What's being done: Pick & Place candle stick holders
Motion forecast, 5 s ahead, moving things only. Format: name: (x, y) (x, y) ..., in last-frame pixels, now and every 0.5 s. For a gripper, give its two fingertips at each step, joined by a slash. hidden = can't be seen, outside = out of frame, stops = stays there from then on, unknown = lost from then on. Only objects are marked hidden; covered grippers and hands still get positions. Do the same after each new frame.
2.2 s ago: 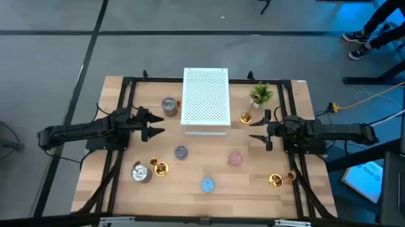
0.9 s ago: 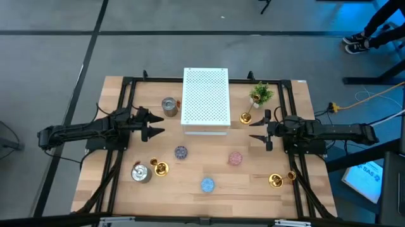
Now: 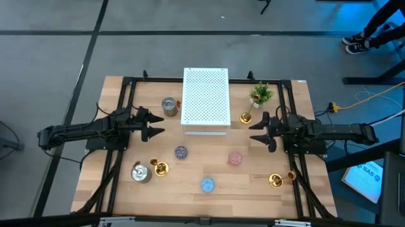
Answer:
tall gold candlestick holder: (250, 110) (250, 110) (250, 110) (250, 110) (250, 109) (250, 109) (250, 110) (250, 92) (240, 69) (227, 62) (223, 64)
robot's right gripper: (250, 136)/(249, 129) (252, 135)/(250, 127) (252, 129)/(252, 123) (251, 117)/(254, 112) (251, 109)/(255, 104) (251, 103)/(254, 101) (251, 103)/(251, 103) (254, 87)/(254, 87) (242, 59)/(242, 59) (226, 52)/(226, 52) (224, 55)/(224, 55)

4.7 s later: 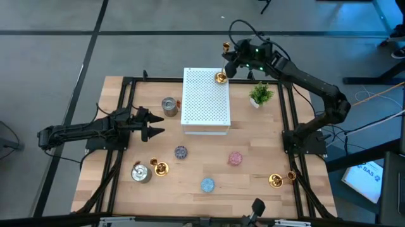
robot's right gripper: (224, 54)/(224, 54) (224, 55)/(224, 55) (222, 56)/(222, 56) (221, 56)/(223, 55) (226, 59)/(231, 54) (242, 84)/(247, 77) (261, 115)/(266, 109) (267, 140)/(272, 134) (269, 166)/(273, 157) (279, 185)/(281, 174) (275, 174)/(278, 165)

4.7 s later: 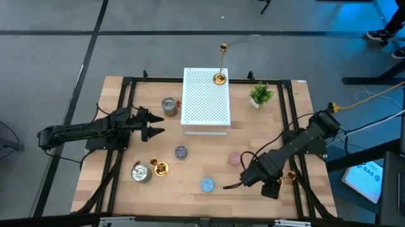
robot's right gripper: (278, 183)/(280, 173) (282, 173)/(287, 166) (303, 189)/(309, 182) (297, 194)/(304, 187) (284, 187)/(295, 179) (283, 180)/(293, 174) (283, 178)/(287, 175) (286, 177)/(286, 176) (286, 178)/(288, 177) (282, 178)/(292, 174) (286, 175)/(291, 173)

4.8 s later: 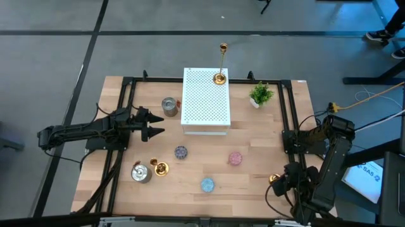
medium gold candlestick holder: (282, 178) (271, 167) (260, 156) (245, 132) (229, 102) (224, 89) (222, 84) stops
robot's right gripper: (282, 174)/(290, 172) (286, 175)/(289, 174) (266, 165)/(268, 164) (246, 134)/(248, 132) (232, 104)/(233, 102) (229, 88)/(231, 86) (226, 85)/(228, 83) (226, 85)/(229, 83) (232, 89)/(235, 86) (243, 107)/(245, 102) (246, 135)/(247, 130)

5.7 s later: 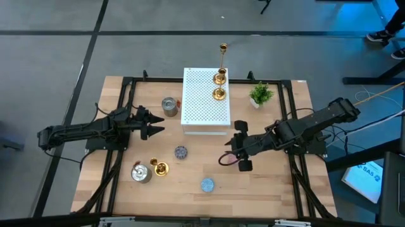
short gold candlestick holder: (159, 167) (159, 167) (159, 167) (159, 167) (159, 167) (159, 167) (158, 168) (161, 166) (169, 154) (178, 139) (184, 136)
robot's left gripper: (165, 120)/(165, 128) (165, 120)/(165, 128) (165, 135)/(158, 146) (162, 147)/(152, 160) (161, 156)/(153, 166) (161, 162)/(156, 169) (161, 166)/(160, 168) (163, 163)/(163, 164) (171, 147)/(171, 148) (181, 131)/(181, 131) (187, 130)/(187, 131)
robot's right gripper: (226, 150)/(226, 145) (219, 150)/(219, 144) (218, 145)/(219, 139) (215, 151)/(216, 146) (213, 152)/(213, 146) (213, 152)/(213, 146) (213, 152)/(213, 147) (213, 152)/(213, 147) (200, 148)/(200, 140) (182, 137)/(184, 129) (182, 138)/(182, 132)

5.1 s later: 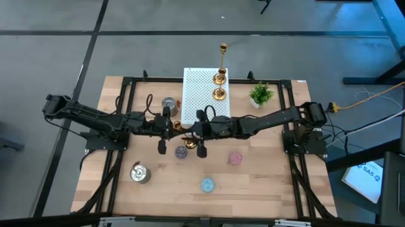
short gold candlestick holder: (185, 136) (185, 136) (194, 130) (206, 120) (218, 106) (220, 102) stops
robot's left gripper: (187, 130)/(187, 131) (187, 130)/(187, 133) (186, 129)/(185, 137) (178, 127)/(176, 135) (177, 126)/(177, 134) (177, 121)/(177, 129) (177, 120)/(178, 128) (175, 113)/(177, 119) (171, 101)/(176, 110) (173, 96)/(179, 107) (170, 93)/(177, 104)
robot's right gripper: (182, 138)/(182, 133) (182, 134)/(183, 133) (188, 131)/(188, 131) (203, 117)/(203, 117) (218, 100)/(218, 100) (220, 99)/(220, 99) (219, 100)/(220, 99) (224, 110)/(229, 103) (234, 130)/(235, 120) (235, 132)/(237, 122) (241, 136)/(242, 126)

